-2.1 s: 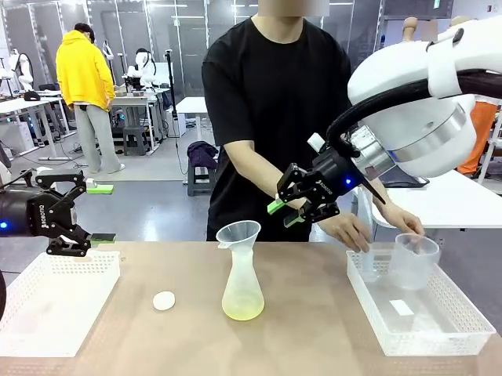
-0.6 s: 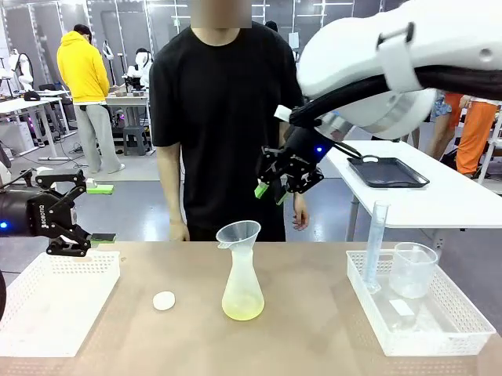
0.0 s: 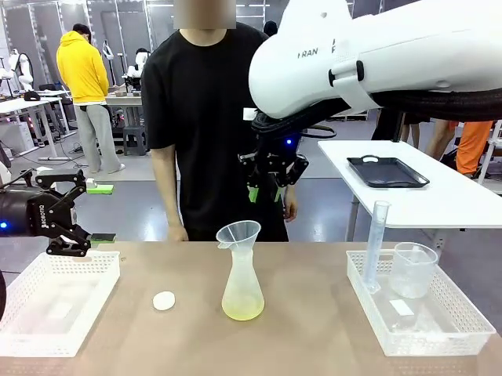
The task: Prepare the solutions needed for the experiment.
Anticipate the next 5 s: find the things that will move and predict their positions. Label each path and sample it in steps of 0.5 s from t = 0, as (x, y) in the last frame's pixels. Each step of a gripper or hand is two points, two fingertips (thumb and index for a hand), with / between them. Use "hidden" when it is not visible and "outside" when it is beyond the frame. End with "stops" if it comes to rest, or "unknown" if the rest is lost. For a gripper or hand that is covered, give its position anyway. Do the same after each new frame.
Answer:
hand on the left: (187, 244)/(181, 253) (187, 243)/(182, 252) (201, 242)/(195, 252) (208, 243)/(203, 253) stops
hand on the right: (285, 215)/(286, 221) (287, 222)/(289, 228) (300, 234)/(303, 239) (310, 239)/(314, 245) stops
robot's right gripper: (272, 198)/(252, 198) (271, 198)/(251, 198) (270, 212)/(250, 213) (257, 241)/(237, 243) (261, 226)/(241, 226) (276, 221)/(256, 221) (271, 233)/(252, 231) (265, 242)/(246, 240) (255, 241)/(252, 241) (261, 238)/(259, 238) (258, 232)/(256, 232)

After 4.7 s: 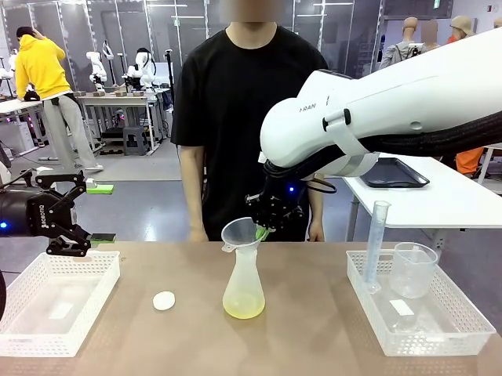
translucent plastic funnel: (242, 237) (240, 227) (247, 211) (253, 193) (270, 191) (352, 219) (369, 227) (406, 241) (417, 261) (409, 285) (409, 291)
conical flask with yellow liquid: (244, 285) (243, 285) (245, 284) (243, 285) (243, 285) (243, 285) (243, 285) (243, 285) (245, 279) (248, 268) (239, 275)
hand on the left: (208, 244)/(202, 254) (207, 244)/(202, 254) (206, 244)/(201, 254) (205, 244)/(200, 254) (204, 244)/(199, 254) (205, 244)/(200, 253) (210, 240)/(204, 253) (219, 243)/(208, 266) (230, 237)/(226, 262) (242, 226)/(252, 246) (238, 234)/(243, 258)
hand on the right: (311, 240)/(315, 246) (309, 240)/(313, 246) (307, 240)/(311, 246) (306, 240)/(310, 246) (306, 240)/(310, 246) (306, 240)/(310, 246) (298, 237)/(303, 243) (276, 228)/(280, 234) (268, 225)/(271, 232) stops
robot's right gripper: (261, 237)/(259, 237) (257, 227)/(256, 227) (266, 211)/(264, 210) (269, 193)/(267, 192) (291, 193)/(289, 192) (373, 220)/(371, 219) (380, 225)/(379, 224) (419, 232)/(417, 232) (454, 257)/(451, 257) (431, 282)/(429, 282) (430, 287)/(428, 286)

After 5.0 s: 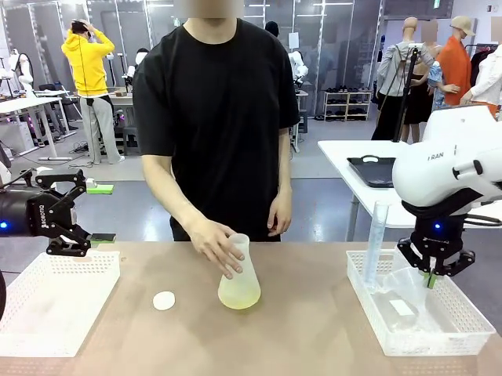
translucent plastic funnel: (409, 291) (413, 298) (418, 309) stops
conical flask with yellow liquid: (239, 275) (234, 280) (230, 264) (233, 242) (232, 236) (230, 235) (232, 237) (222, 271) (214, 295) stops
white round cap: (164, 301) (164, 301) (209, 230) (227, 205) (228, 203) (228, 203) (228, 206) (219, 237) (211, 259) stops
hand on the left: (238, 234)/(243, 258) (187, 282)/(182, 303) (211, 222)/(209, 237) (224, 199)/(226, 209) (224, 197)/(228, 206) (223, 196)/(229, 206) (222, 200)/(233, 206) (216, 229)/(223, 239) (222, 246)/(221, 259) (240, 239)/(235, 247) (259, 235)/(256, 242)
hand on the right: (269, 227)/(271, 235) (244, 239)/(252, 262) (235, 226)/(234, 249) (236, 207)/(230, 225) (236, 203)/(229, 220) (236, 201)/(229, 220) (237, 203)/(229, 221) (257, 213)/(254, 223) (274, 214)/(275, 220) (279, 204)/(280, 211) (288, 202)/(291, 209)
robot's right gripper: (430, 287)/(428, 286) (436, 285)/(418, 279) (437, 277)/(417, 270) (437, 278)/(417, 271) (437, 278)/(417, 271) (426, 266)/(407, 256) (395, 229)/(383, 210) (354, 210)/(352, 187) (343, 217)/(343, 194) (343, 222)/(342, 199) (342, 221)/(341, 198)

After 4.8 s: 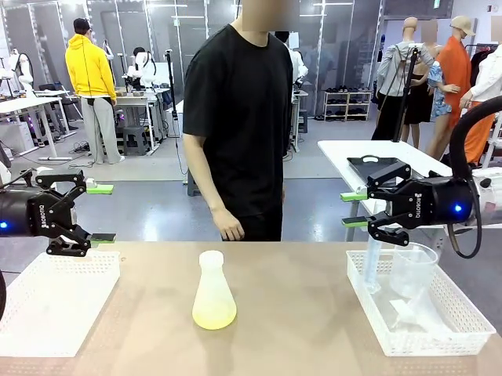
translucent plastic funnel: (419, 312) (419, 312) (419, 312) (415, 300) (398, 244) (383, 191) (387, 170) (391, 172) stops
white perforated plastic basket: (416, 304) (416, 304) (416, 304) (413, 293) (394, 239) (378, 189) (384, 169) (390, 169) stops
clear graduated cylinder: (375, 248) (375, 248) (375, 248) (373, 238) (366, 192) (355, 156) (361, 142) (368, 145) stops
clear plastic beaker: (413, 270) (413, 270) (413, 270) (409, 261) (393, 212) (379, 170) (381, 155) (386, 157) stops
hand on the left: (242, 233)/(238, 239) (284, 238)/(282, 245) (342, 258)/(344, 269) (434, 311)/(443, 332) (389, 251)/(396, 266) (373, 189)/(380, 201) (387, 163)/(393, 174) (396, 162)/(401, 172) (381, 170)/(386, 181) (373, 175)/(376, 186) (374, 175)/(377, 186)
hand on the right: (280, 201)/(281, 207) (301, 205)/(305, 212) (326, 214)/(333, 222) (361, 232)/(366, 241) (356, 195)/(367, 202) (353, 160)/(363, 165) (360, 145)/(369, 149) (364, 146)/(374, 150) (362, 148)/(373, 152) stops
robot's left gripper: (113, 192)/(115, 236) (128, 206)/(128, 228) (131, 206)/(130, 221) (134, 205)/(133, 215) (134, 205)/(133, 215) (135, 207)/(134, 214) (134, 206)/(133, 215) (113, 218)/(119, 207) (127, 233)/(134, 211) (131, 239)/(140, 217) (156, 270)/(169, 248)

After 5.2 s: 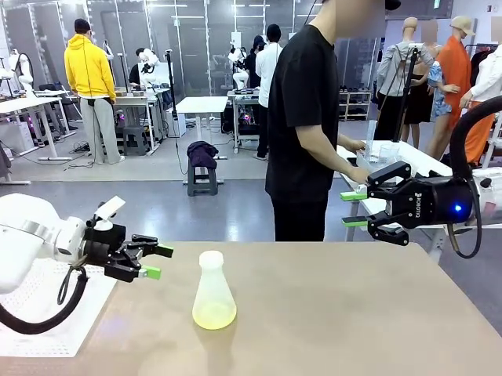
conical flask with yellow liquid: (214, 295) (214, 295) (214, 295) (214, 295) (214, 295) (214, 295) (214, 296) (214, 297) (213, 298) (206, 292) (190, 276)
white round cap: (211, 259) (211, 259) (211, 259) (211, 259) (211, 259) (211, 259) (210, 260) (209, 261) (208, 261) (201, 254) (185, 237)
hand on the left: (374, 175)/(378, 186) (377, 191)/(380, 204) (379, 194)/(380, 205) (381, 197)/(380, 206) stops
hand on the right: (360, 148)/(369, 149) (336, 156)/(340, 160) outside outside outside outside outside outside outside outside outside
robot's left gripper: (161, 275)/(174, 253) (179, 280)/(190, 259) (194, 288)/(205, 267) (203, 288)/(212, 268) (205, 288)/(213, 268) (216, 290)/(224, 267) (221, 289)/(229, 266) (228, 283)/(232, 271) (233, 277)/(233, 276) (231, 273)/(231, 273) (217, 258)/(218, 256)

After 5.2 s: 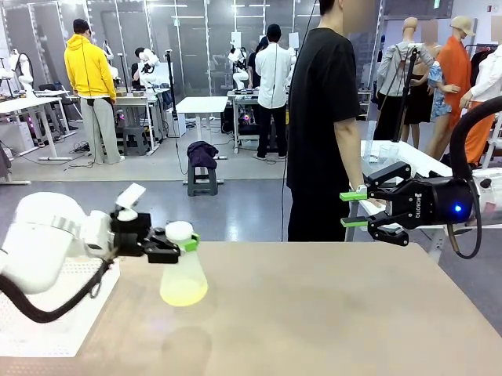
conical flask with yellow liquid: (184, 270) (125, 235) (93, 242) (60, 250) (65, 271) (66, 281) (66, 284) stops
white round cap: (179, 230) (114, 194) (80, 203) (45, 211) (54, 235) (59, 245) (58, 248) stops
robot's left gripper: (205, 244)/(205, 243) (136, 201)/(138, 196) (78, 195)/(79, 191) (76, 219)/(77, 215) (82, 244)/(83, 240) (86, 256)/(87, 252) (86, 263)/(88, 253) (71, 272)/(75, 253) (60, 274)/(64, 253) stops

